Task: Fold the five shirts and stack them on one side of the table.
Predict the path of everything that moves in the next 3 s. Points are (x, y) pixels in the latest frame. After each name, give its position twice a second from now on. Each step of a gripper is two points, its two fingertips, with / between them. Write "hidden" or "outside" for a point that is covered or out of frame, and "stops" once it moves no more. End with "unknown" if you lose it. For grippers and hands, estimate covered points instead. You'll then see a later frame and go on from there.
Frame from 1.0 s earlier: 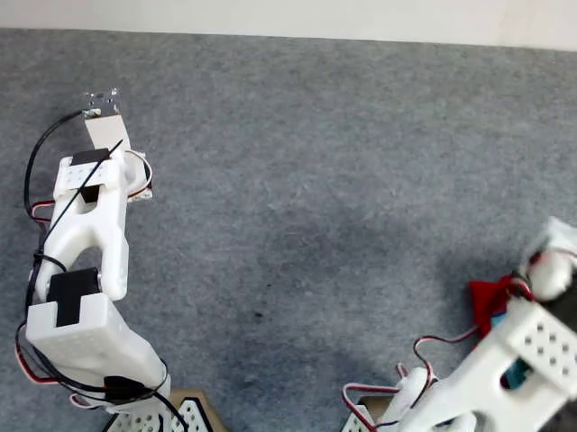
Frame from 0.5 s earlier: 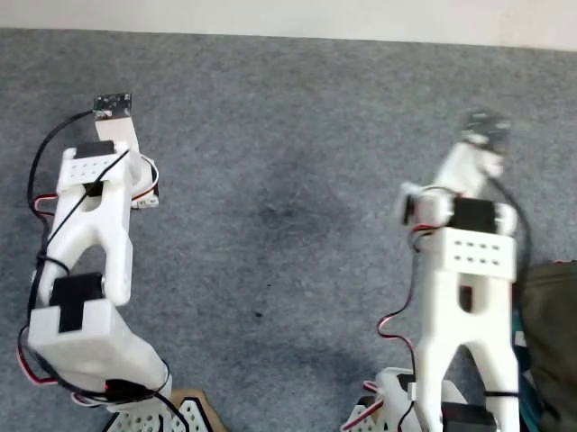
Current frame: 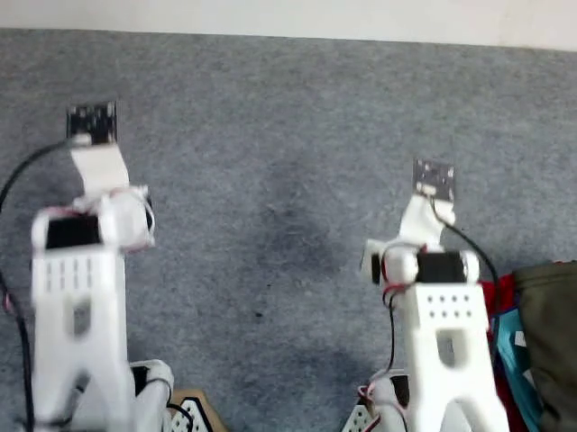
left gripper: (133, 221)/(122, 223) (146, 279)/(134, 281) (153, 305)/(142, 307) (157, 312)/(146, 314) stops
right gripper: (396, 262)/(408, 266) (389, 302)/(402, 305) (389, 311)/(400, 314) stops

